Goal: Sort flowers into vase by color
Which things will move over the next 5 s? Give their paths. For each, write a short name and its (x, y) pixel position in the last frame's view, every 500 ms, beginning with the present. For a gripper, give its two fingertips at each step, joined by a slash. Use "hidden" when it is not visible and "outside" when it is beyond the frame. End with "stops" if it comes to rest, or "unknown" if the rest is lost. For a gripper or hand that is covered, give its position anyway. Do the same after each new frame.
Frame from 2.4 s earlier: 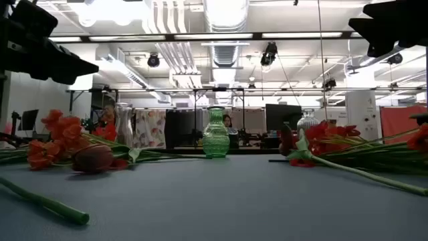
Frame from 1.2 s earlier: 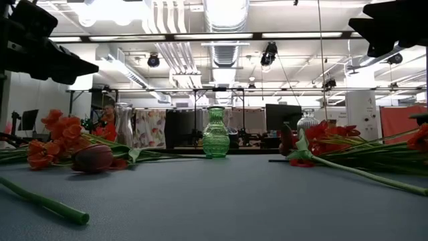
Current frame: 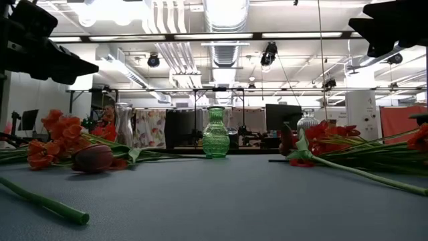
dark pink tulip: (13, 187) (13, 187) (13, 187) (13, 187) (13, 187) (13, 187) (13, 187) (13, 187) (13, 187) (13, 187) (47, 171)
robot's left gripper: (96, 70)/(96, 70) (96, 70)/(96, 70) (96, 70)/(96, 70) (96, 68)/(96, 68) (99, 16)/(99, 16) (107, 22)/(107, 22) (127, 31)/(127, 31) (45, 65)/(44, 64) (18, 132)/outside outside outside
robot's right gripper: (361, 19)/(347, 28) (361, 19)/(347, 28) (361, 19)/(347, 28) (361, 19)/(347, 29) (356, 10)/(344, 28) (342, 15)/(341, 30) (342, 3)/(341, 18) (339, 7)/(338, 21) (340, 5)/(338, 20) stops

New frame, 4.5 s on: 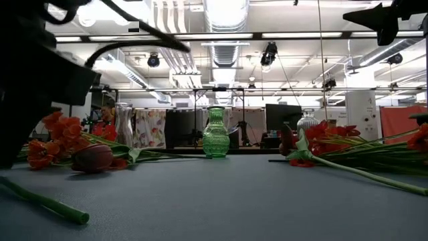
dark pink tulip: (13, 187) (47, 171) (103, 107) (159, 53) (176, 45) (161, 41) (137, 39) (123, 44) (119, 53) (114, 62) (116, 64)
robot's left gripper: outside outside (45, 81)/(45, 81) (141, 61)/(141, 61) (169, 44)/(169, 44) (149, 33)/(149, 33) (130, 24)/(130, 24) (109, 38)/(109, 38) (105, 38)/(105, 38) (110, 47)/(110, 46) (112, 49)/(112, 49)

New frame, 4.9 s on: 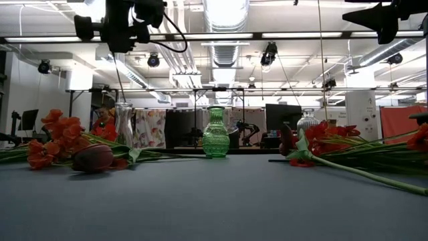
dark pink tulip: (116, 64) (115, 65) (115, 66) (115, 66) (117, 72) (120, 83) (122, 90) stops
robot's left gripper: (112, 49)/(112, 49) (112, 51)/(111, 51) (113, 49)/(112, 49) (115, 49)/(113, 49) (117, 51)/(112, 51) (120, 50)/(112, 50) (126, 34)/(119, 36) (151, 5)/(153, 6) outside outside (96, 14)/(90, 4)
robot's right gripper: (339, 5)/(337, 19) (339, 5)/(337, 19) (339, 5)/(337, 19) (339, 5)/(337, 19) (339, 5)/(337, 18) (339, 5)/(337, 18) (339, 5)/(337, 18) (339, 4)/(337, 18) (340, 2)/(338, 20) outside/(317, 14) (350, 51)/(355, 65)

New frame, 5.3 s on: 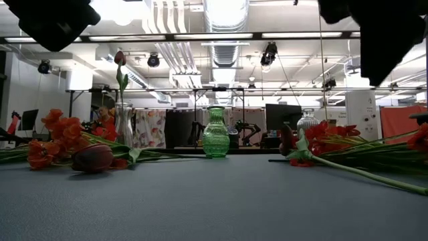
orange-red flower bunch: (383, 151) (383, 151) (381, 151) (379, 151) (381, 122) (385, 86) (373, 56) (300, 54) (272, 54) (245, 54) (235, 62)
robot's left gripper: (94, 18)/(88, 8) (101, 22)/(95, 15) (103, 28)/(98, 22) (103, 29)/(98, 23) (103, 29)/(98, 23) (103, 29)/(98, 23) (112, 13)/(107, 8) outside outside outside outside
robot's right gripper: (369, 79)/(376, 85) (358, 129)/(368, 124) (370, 161)/(378, 151) (372, 160)/(374, 157) (380, 153)/(380, 152) (414, 98)/(415, 98) (383, 52)/(383, 52) (282, 57)/(282, 57) (246, 41)/(245, 41) (245, 50)/(245, 50) (238, 59)/(238, 59)

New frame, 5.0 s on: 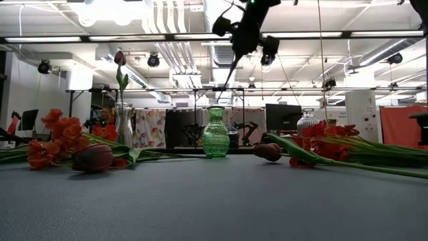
orange-red flower bunch: (235, 62) (232, 67) (227, 78) (222, 89) (217, 88) stops
robot's left gripper: outside outside outside outside outside outside outside (120, 3)/outside outside outside outside
robot's right gripper: (238, 59)/(238, 59) (233, 65)/(233, 65) (233, 66)/(231, 65) (233, 66)/(225, 62) (233, 45)/(226, 40) (248, 13)/(250, 8) (283, 30)/(287, 33) (325, 58)/(327, 60) (356, 78)/(360, 82) (373, 119)/(379, 122) (377, 147)/(385, 148)

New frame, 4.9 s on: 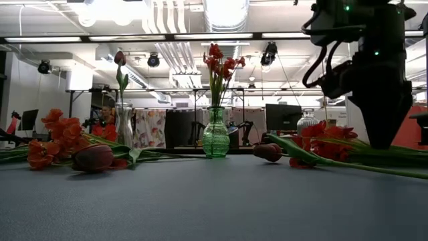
red flower bunch: (352, 148) (350, 149) (351, 149) (347, 131) (337, 75) (319, 43) (297, 34) (275, 25) (291, 23) (302, 31) (300, 38)
dark pink tulip: (326, 161) (326, 161) (326, 161) (316, 162) (332, 158) (343, 157) (345, 159) (347, 162) stops
robot's right gripper: (378, 146)/(386, 147) (379, 156)/(384, 155) (381, 165)/(385, 162) (369, 145)/(369, 145) (353, 75)/(353, 75) (331, 22)/(331, 23) outside outside (293, 11)/(293, 12) (300, 21)/(300, 21) (297, 30)/(298, 30)

